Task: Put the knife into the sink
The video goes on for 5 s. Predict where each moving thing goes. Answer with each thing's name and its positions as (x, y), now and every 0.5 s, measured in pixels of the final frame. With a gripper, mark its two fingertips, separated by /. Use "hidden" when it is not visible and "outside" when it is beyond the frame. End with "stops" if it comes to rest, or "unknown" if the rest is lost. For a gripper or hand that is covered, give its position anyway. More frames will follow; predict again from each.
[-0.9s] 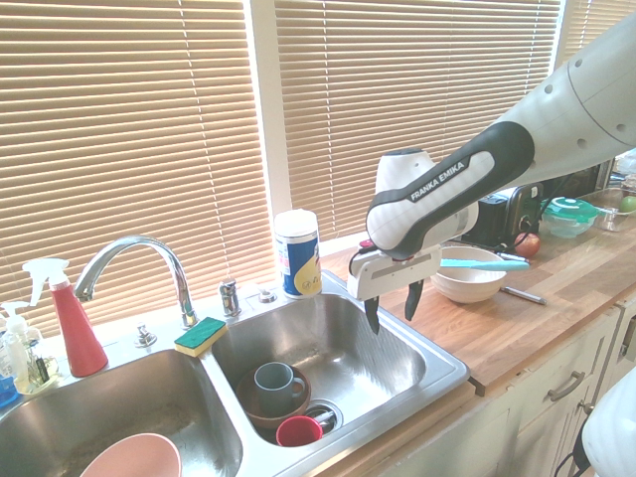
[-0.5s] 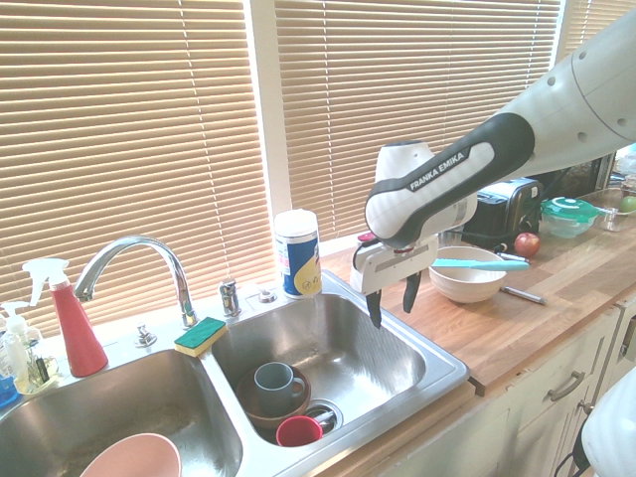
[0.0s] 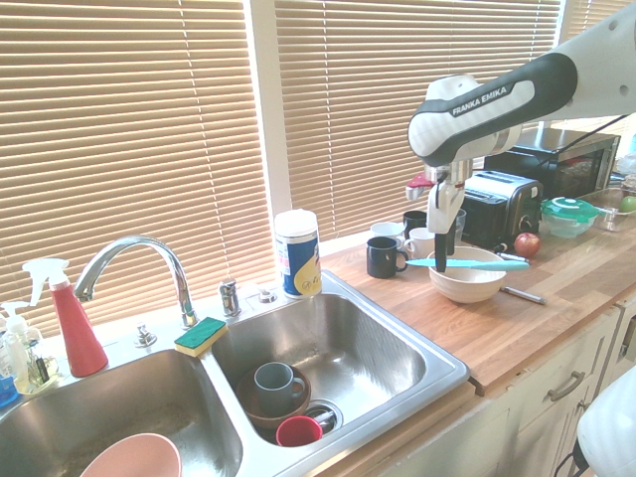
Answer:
teal plastic knife: (469, 264) (469, 264) (469, 264) (469, 264) (469, 265) (469, 265) (452, 267) (406, 273) (361, 278) (341, 311) (337, 362)
white Franka gripper with black fingers: (440, 272)/(449, 254) (452, 274)/(461, 257) (465, 276)/(472, 259) (476, 277)/(483, 262) (479, 276)/(484, 264) (481, 276)/(485, 266) (461, 279)/(466, 269) (412, 284)/(420, 276) (363, 290)/(374, 282) (340, 322)/(352, 315) (334, 371)/(346, 365)

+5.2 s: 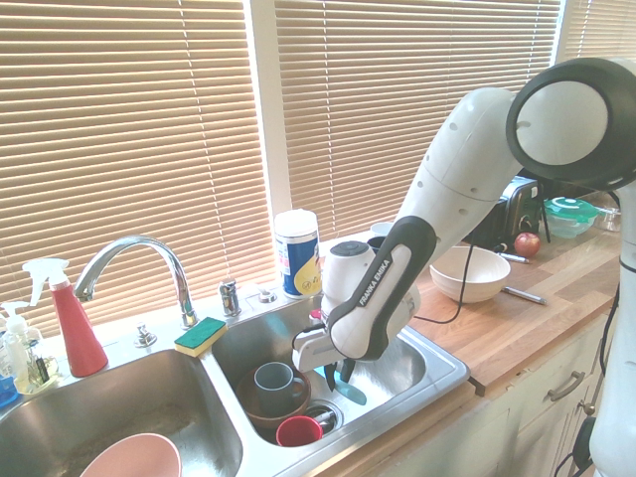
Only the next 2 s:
teal plastic knife: (336, 383) (338, 396) (333, 397) stops
white Franka gripper with black fingers: (332, 391)/(344, 385) (338, 408)/(350, 402) (336, 422)/(350, 416) (328, 420)/(351, 412) (326, 403)/(351, 396)

